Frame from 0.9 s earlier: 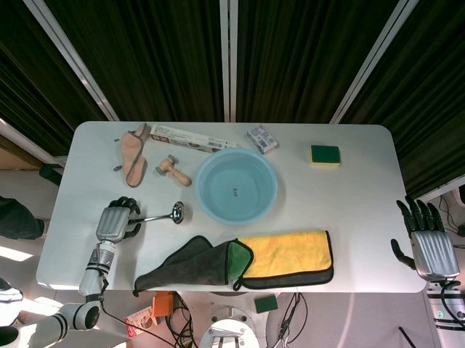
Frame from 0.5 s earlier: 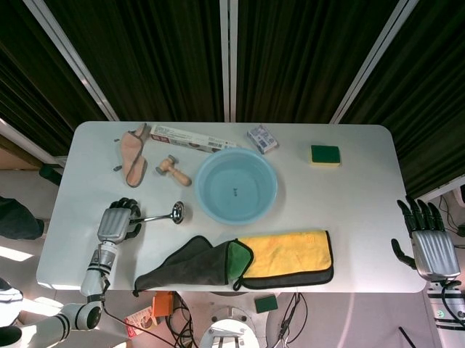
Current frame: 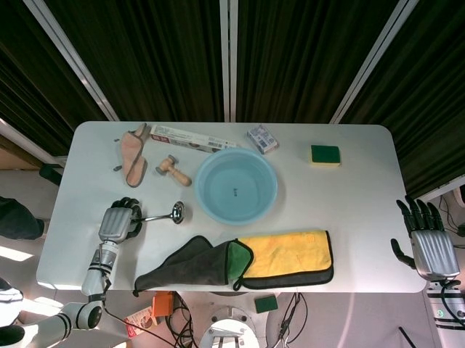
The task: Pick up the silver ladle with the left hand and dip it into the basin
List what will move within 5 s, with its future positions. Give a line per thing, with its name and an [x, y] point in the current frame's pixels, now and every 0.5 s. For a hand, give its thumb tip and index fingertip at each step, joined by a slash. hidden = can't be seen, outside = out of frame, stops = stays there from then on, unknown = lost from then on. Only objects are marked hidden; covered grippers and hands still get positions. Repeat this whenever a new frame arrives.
silver ladle: [155, 217] [155, 217] [155, 217] [155, 217] [159, 217] [154, 214] [158, 204] [171, 175] [205, 170] [208, 169] [209, 172]
left robot hand: [139, 221]/[137, 217] [141, 220]/[138, 217] [142, 220]/[139, 217] [141, 220]/[139, 217] [142, 220]/[142, 216] [137, 216]/[137, 211] [140, 203]/[139, 199] [151, 175]/[150, 170] [184, 167]/[182, 162] [190, 164]/[189, 159] [193, 167]/[193, 163]
right robot hand: [393, 240]/[397, 201] [394, 239]/[398, 200] [394, 239]/[398, 200] [395, 239]/[399, 199] [394, 239]/[398, 200] [393, 240]/[397, 201] [395, 239]/[399, 200] [397, 236]/[403, 198] [398, 239]/[403, 199] [401, 239]/[407, 199] [403, 238]/[408, 199]

